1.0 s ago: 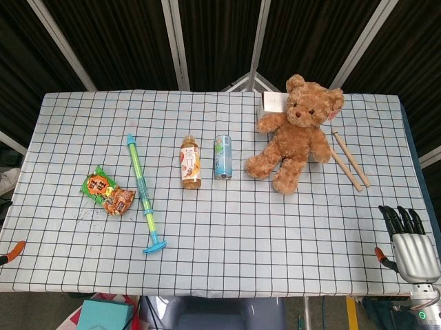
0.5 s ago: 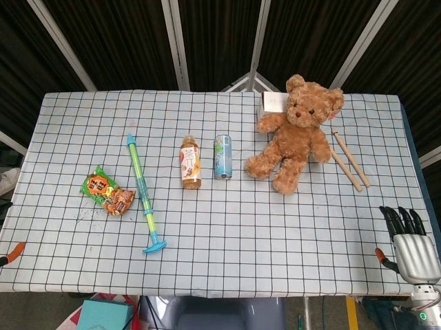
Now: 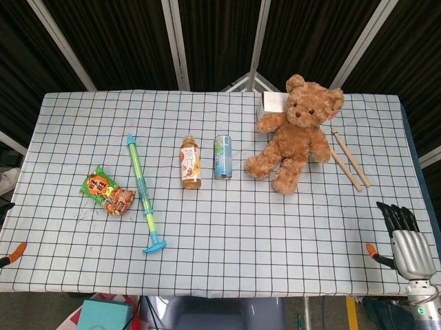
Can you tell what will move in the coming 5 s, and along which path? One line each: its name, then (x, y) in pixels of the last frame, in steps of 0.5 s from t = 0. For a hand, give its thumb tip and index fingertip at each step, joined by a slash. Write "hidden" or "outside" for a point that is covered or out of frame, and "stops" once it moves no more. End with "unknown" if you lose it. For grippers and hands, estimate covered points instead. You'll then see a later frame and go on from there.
left robot hand: (26, 243)/(14, 204) (22, 241)/(1, 204) (20, 239)/(0, 203) (21, 237)/(0, 201) (21, 237)/(0, 200) (22, 237)/(0, 199) (24, 237)/(3, 199) (25, 237)/(10, 199) stops
right robot hand: (367, 244)/(377, 203) (340, 203)/(352, 175) (326, 176)/(337, 156) (318, 161)/(328, 145) (313, 157)/(324, 144) (314, 157)/(324, 144) (311, 156)/(321, 142) (310, 155)/(320, 141) (311, 156)/(321, 141) (311, 159)/(323, 145) (310, 160)/(322, 145)

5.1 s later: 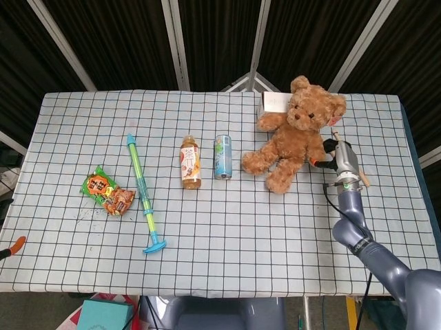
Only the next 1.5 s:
left robot hand: (25, 237)/(13, 199) (24, 237)/(4, 199) (22, 237)/(0, 200) (25, 241)/(14, 202)
right robot hand: (310, 159)/(322, 145) (307, 160)/(318, 145) (311, 170)/(327, 134) (359, 227)/(378, 186)

